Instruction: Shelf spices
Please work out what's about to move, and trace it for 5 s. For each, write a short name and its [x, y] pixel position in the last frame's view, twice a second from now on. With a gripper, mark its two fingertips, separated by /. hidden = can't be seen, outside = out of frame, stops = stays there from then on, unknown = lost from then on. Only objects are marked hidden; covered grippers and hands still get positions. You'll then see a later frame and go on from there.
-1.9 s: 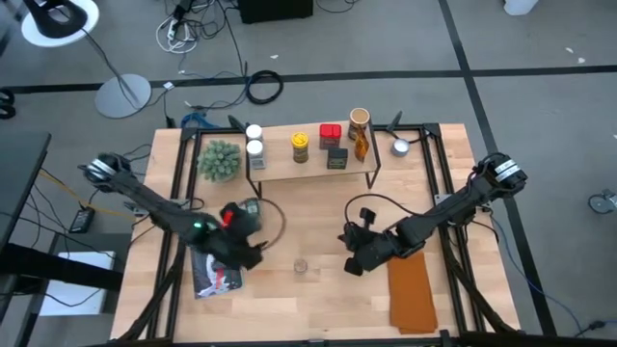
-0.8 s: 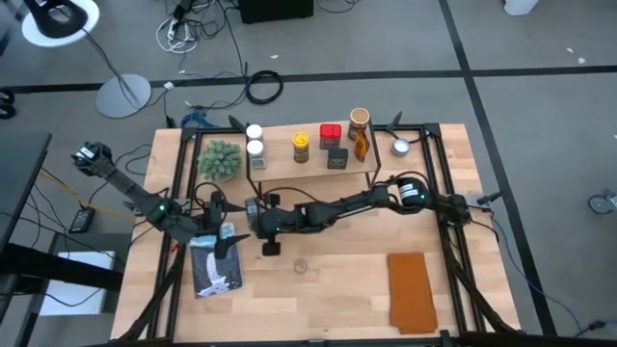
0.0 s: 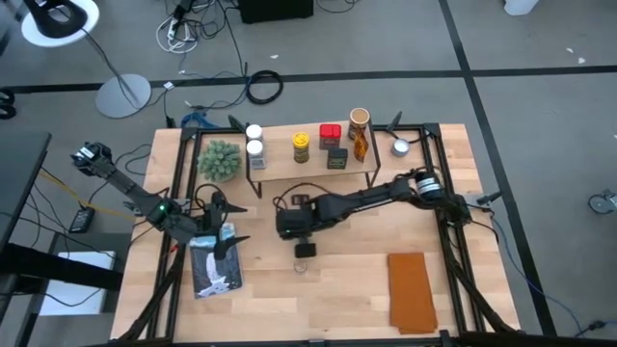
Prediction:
robot's left gripper: [247, 211]/[250, 236] [249, 214]/[250, 239] [256, 222]/[255, 248] [266, 223]/[264, 248] [267, 221]/[265, 246] [267, 219]/[265, 245] [269, 211]/[269, 237] stops
robot's right gripper: [293, 228]/[293, 228] [330, 211]/[330, 211] [355, 222]/[355, 220] [348, 240]/[352, 231] [339, 250]/[347, 233] [333, 253]/[338, 235] [336, 249]/[342, 231] [338, 249]/[346, 233] [329, 253]/[339, 237] [324, 245]/[331, 232] [329, 251]/[333, 240]

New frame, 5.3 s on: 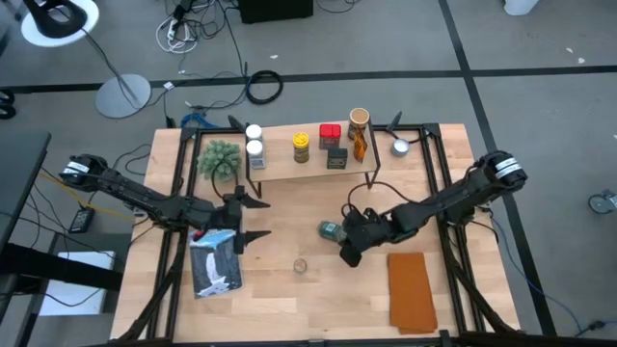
green-lidded spice bottle: [335, 232] [351, 232] [368, 231] [378, 232] [365, 243] [351, 253] [341, 261] [341, 261] [342, 260] hidden hidden
robot's right gripper: [340, 243]/[345, 234] [337, 234]/[345, 226] [356, 243]/[365, 237] [370, 245]/[382, 238] [369, 242]/[380, 234] [368, 243]/[372, 230] [347, 252]/[347, 244] [354, 257]/[352, 250] [344, 270]/[340, 255] [342, 278]/[334, 259] [333, 271]/[329, 260]

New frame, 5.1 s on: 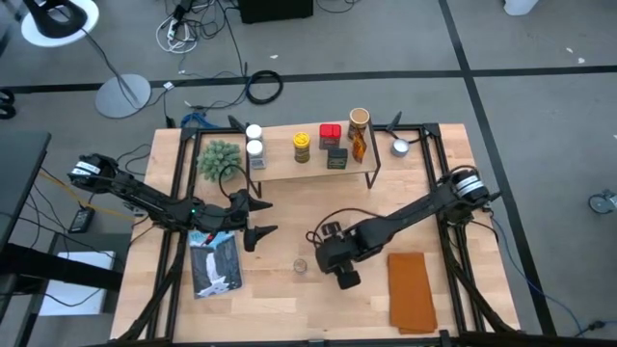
robot's left gripper: [273, 205]/[278, 226] [273, 205]/[278, 226] [273, 205]/[278, 226] [273, 205]/[278, 226] [273, 205]/[278, 226] [273, 205]/[278, 227] [273, 206]/[278, 226] [273, 205]/[278, 226] [278, 203]/[282, 226] [290, 191]/[295, 219] [310, 208]/[312, 236]
robot's right gripper: [330, 266]/[326, 254] [328, 243]/[331, 230] [321, 236]/[323, 224] [315, 241]/[318, 222] [315, 238]/[319, 218] [333, 232]/[340, 213] [354, 249]/[356, 239] [358, 255]/[359, 247] [366, 255]/[368, 248] [373, 257]/[375, 250] [372, 255]/[373, 248]

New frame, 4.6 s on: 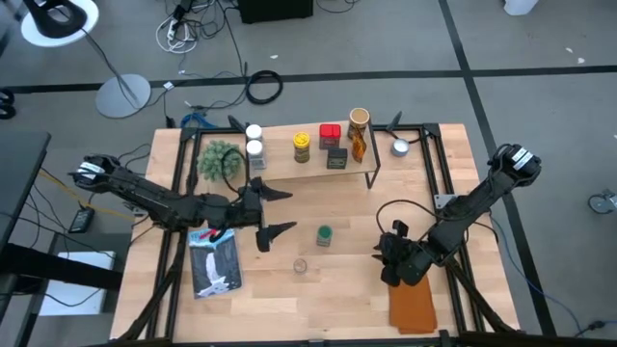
green-lidded spice bottle: [325, 235] [325, 235] [325, 235] [325, 235] [325, 235] [325, 235] [325, 235] [325, 235] [325, 235] [325, 230] [312, 214]
robot's left gripper: [293, 195]/[297, 222] [313, 211]/[314, 239] [324, 216]/[322, 242] [325, 214]/[323, 238] [328, 217]/[327, 242] [328, 220]/[326, 244] [327, 223]/[326, 243] [327, 226]/[326, 240] [324, 226]/[324, 240] [326, 220]/[324, 235] [305, 207]/[303, 223]

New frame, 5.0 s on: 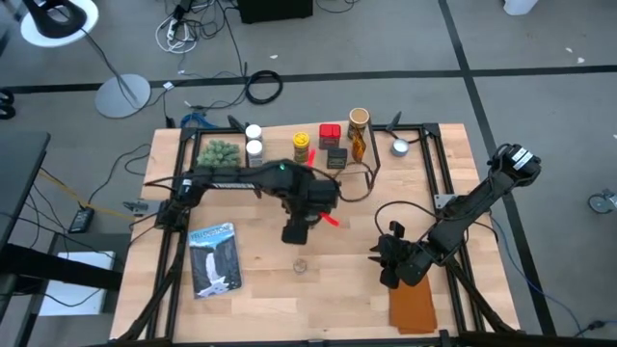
green-lidded spice bottle: [312, 214] [301, 179] [290, 156] [284, 150] hidden hidden [281, 137] [281, 137] hidden hidden [281, 135]
robot's left gripper: [305, 207]/[303, 223] [294, 168]/[295, 184] [284, 150]/[287, 164] [278, 147]/[280, 160] [273, 138]/[276, 151] [273, 134]/[275, 147] [275, 129]/[277, 142] [273, 131]/[275, 144] [272, 131]/[275, 144] [269, 134]/[272, 148] [271, 127]/[275, 144]

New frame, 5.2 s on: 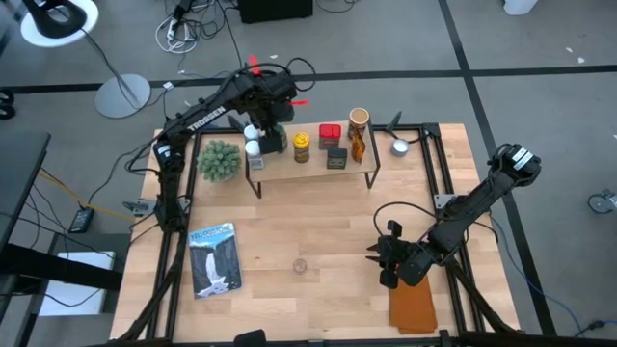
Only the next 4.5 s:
robot's left gripper: [269, 123]/[273, 140] [265, 108]/[272, 125] [265, 125]/[274, 145] [263, 182]/[268, 201] [265, 196]/[270, 214] stops
robot's right gripper: [367, 257]/[368, 250] [367, 257]/[368, 250] [366, 258]/[368, 250] [361, 263]/[362, 256] [348, 262]/[349, 255] [333, 228]/[334, 221] [307, 198]/[307, 198] [268, 163]/[268, 163] [279, 116]/[279, 116] [281, 130]/[281, 130]

